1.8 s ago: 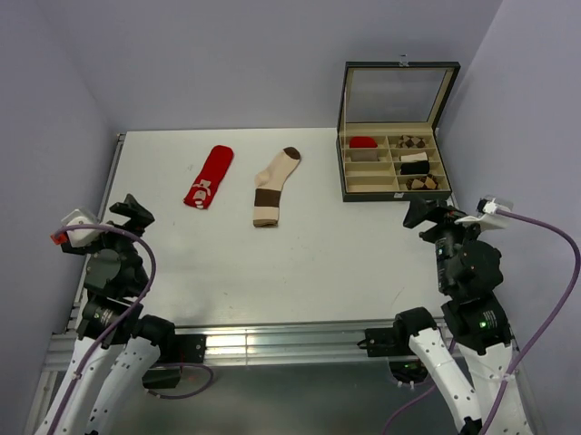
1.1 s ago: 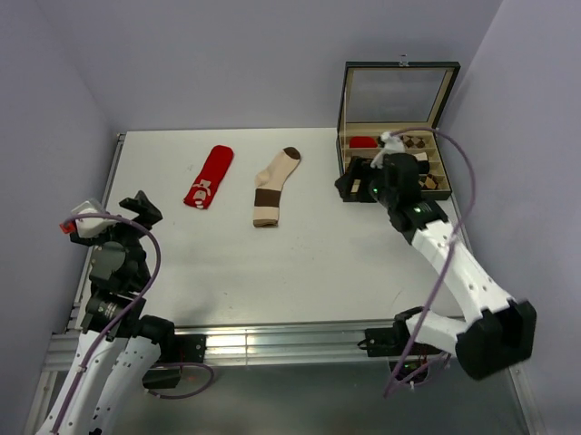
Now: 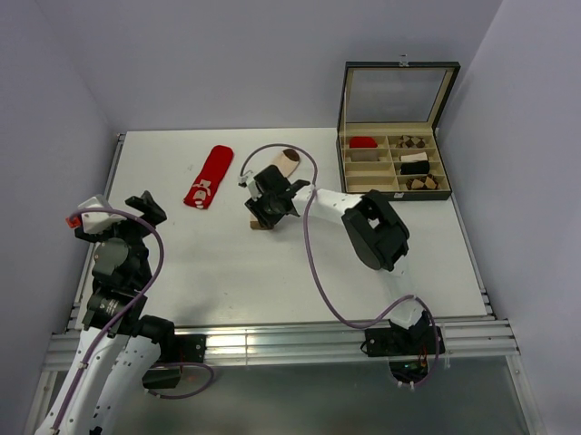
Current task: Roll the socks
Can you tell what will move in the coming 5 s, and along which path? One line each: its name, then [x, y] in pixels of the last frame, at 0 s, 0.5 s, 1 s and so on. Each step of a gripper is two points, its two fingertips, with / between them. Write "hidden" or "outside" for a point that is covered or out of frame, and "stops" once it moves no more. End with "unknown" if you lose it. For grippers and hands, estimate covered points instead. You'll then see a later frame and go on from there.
beige and brown socks: [272, 188] [286, 224] [285, 230] [277, 235] [270, 239] [270, 239] [283, 229] [290, 223] stops
robot's left gripper: [113, 210]/[146, 191] [115, 209]/[148, 191] [115, 209]/[148, 191] [116, 209]/[149, 191] [117, 209]/[150, 191] [117, 208]/[150, 191] [119, 208]/[152, 191] [123, 208]/[157, 192] stops
robot's right gripper: [263, 225]/[270, 218] [275, 264]/[282, 259] [250, 246]/[259, 240] [283, 247]/[289, 242] [266, 249]/[273, 245] [286, 215]/[294, 213] [307, 206]/[317, 205] [271, 237]/[284, 224] [265, 267]/[275, 251] [263, 266]/[270, 252] [263, 263]/[268, 252]

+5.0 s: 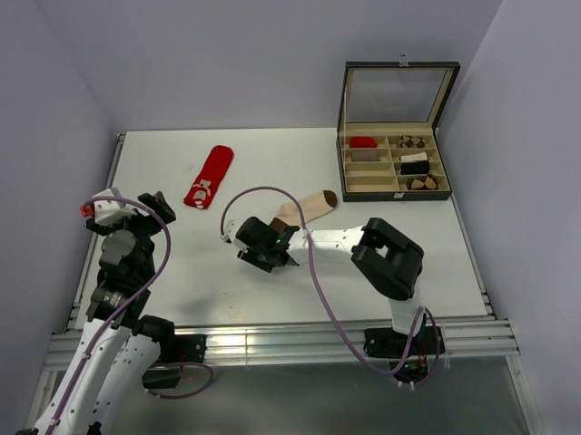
robot's left gripper: [125, 207]/[159, 192] [149, 204]/[181, 192] [183, 216]/[209, 205] [210, 235]/[231, 223] [225, 251]/[237, 245] [238, 246]/[247, 241] [242, 241]/[250, 237] [247, 238]/[252, 235] stops
robot's right gripper: [263, 263]/[268, 253] [265, 256]/[265, 256] [261, 252]/[261, 252] [262, 248]/[262, 248] [260, 249]/[260, 249] [260, 249]/[260, 249] [260, 249]/[260, 249] [259, 246]/[263, 247] [266, 232]/[269, 232] [260, 247]/[261, 247] [271, 246]/[272, 246]

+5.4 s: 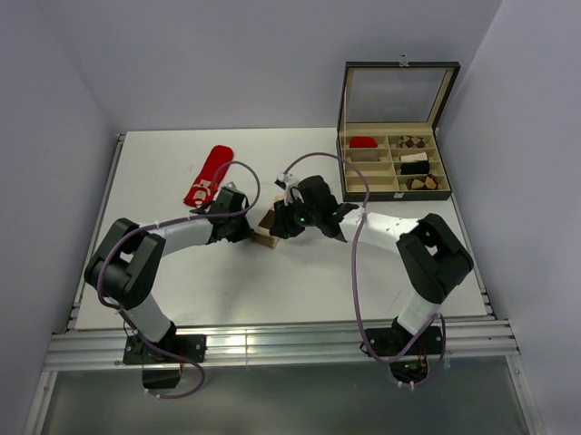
robot's left gripper: [249, 235]/[252, 234] [249, 235]/[252, 234] [249, 235]/[252, 233] [249, 235]/[252, 233] [249, 235]/[253, 234] [249, 235]/[253, 234] [242, 234]/[249, 231] [233, 238]/[247, 229] [240, 242]/[248, 235] [247, 238]/[247, 238] [248, 237]/[248, 237]
robot's right gripper: [270, 233]/[274, 230] [265, 244]/[270, 239] [274, 244]/[279, 239] [268, 242]/[273, 236] [261, 245]/[266, 238] [262, 247]/[267, 240] [264, 244]/[264, 244] [256, 249]/[256, 249] [255, 250]/[255, 250] [257, 248]/[265, 245] [257, 253]/[265, 245]

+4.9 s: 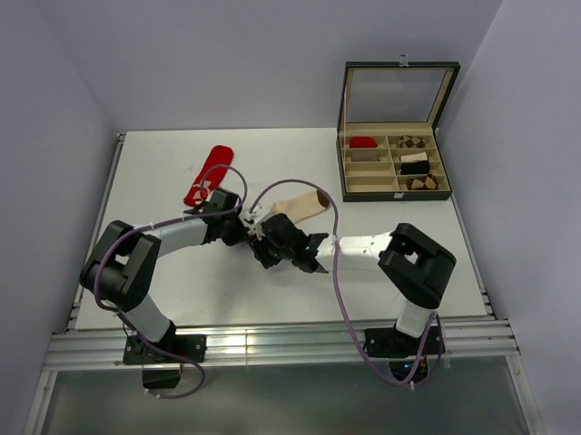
beige and brown socks: [285, 216] [285, 216] [286, 217] [289, 218] [295, 216] stops
robot's left gripper: [248, 237]/[248, 237] [249, 237]/[249, 237] [249, 237]/[249, 237] [244, 239]/[253, 232] [245, 231]/[255, 221] [251, 239]/[260, 230] stops
robot's right gripper: [256, 255]/[265, 247] [257, 250]/[265, 241] [256, 253]/[260, 248] [259, 249]/[259, 249] [269, 245]/[269, 245] [272, 244]/[272, 244] [273, 244]/[273, 244] [273, 237]/[281, 234] [267, 249]/[275, 242] [270, 248]/[276, 242] [263, 243]/[273, 232]

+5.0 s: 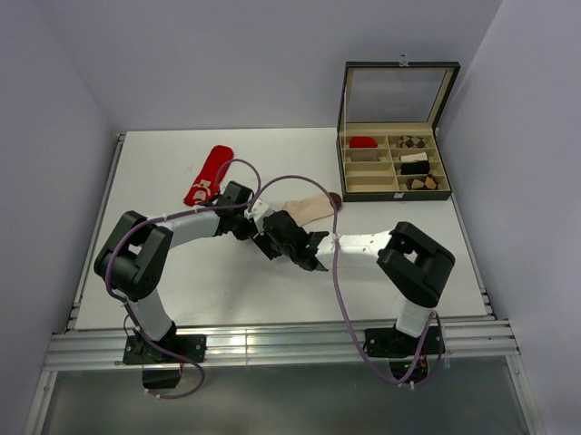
beige and brown socks: [299, 215] [299, 215] [301, 217] [305, 217] [307, 218] [309, 218] [309, 219] [309, 219] [311, 219] [316, 219] [317, 219]
robot's left gripper: [259, 234]/[260, 233] [259, 234]/[260, 233] [251, 237]/[262, 230] [253, 236]/[266, 226] [261, 238]/[270, 232] [268, 234]/[272, 232] [268, 234]/[271, 232] [268, 234]/[272, 232] [266, 235]/[274, 230] [261, 237]/[273, 228] [265, 235]/[277, 226]
robot's right gripper: [262, 243]/[272, 233] [268, 245]/[270, 242] [271, 241]/[271, 241] [278, 242]/[278, 242] [280, 243]/[280, 243] [282, 237]/[287, 239] [274, 240]/[283, 235] [274, 249]/[282, 242] [278, 244]/[278, 244] [286, 238]/[286, 238] [288, 241]/[288, 241]

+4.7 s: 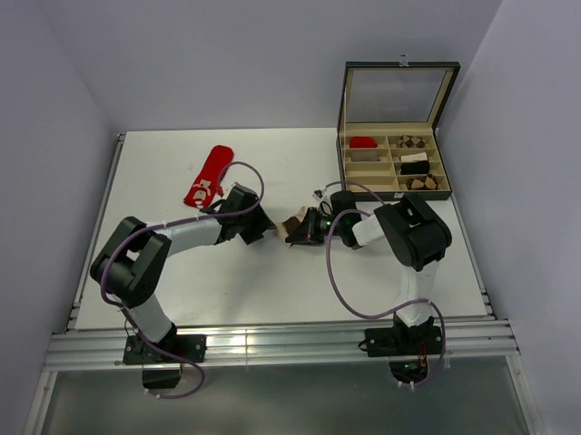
robot's left gripper: [263, 235]/[275, 226] [269, 233]/[280, 225] [277, 227]/[277, 227] [269, 229]/[269, 229] [269, 229]/[270, 229] [270, 229]/[270, 229] [269, 229]/[270, 228] [256, 228]/[272, 219] [267, 220]/[281, 210] [270, 229]/[283, 221] [268, 236]/[280, 229]
robot's right gripper: [287, 241]/[287, 241] [288, 241]/[288, 241] [288, 241]/[288, 241] [282, 241]/[290, 240] [275, 243]/[284, 237] [274, 245]/[282, 238] [280, 240]/[280, 240] [284, 237]/[284, 237] [288, 240]/[288, 240] stops

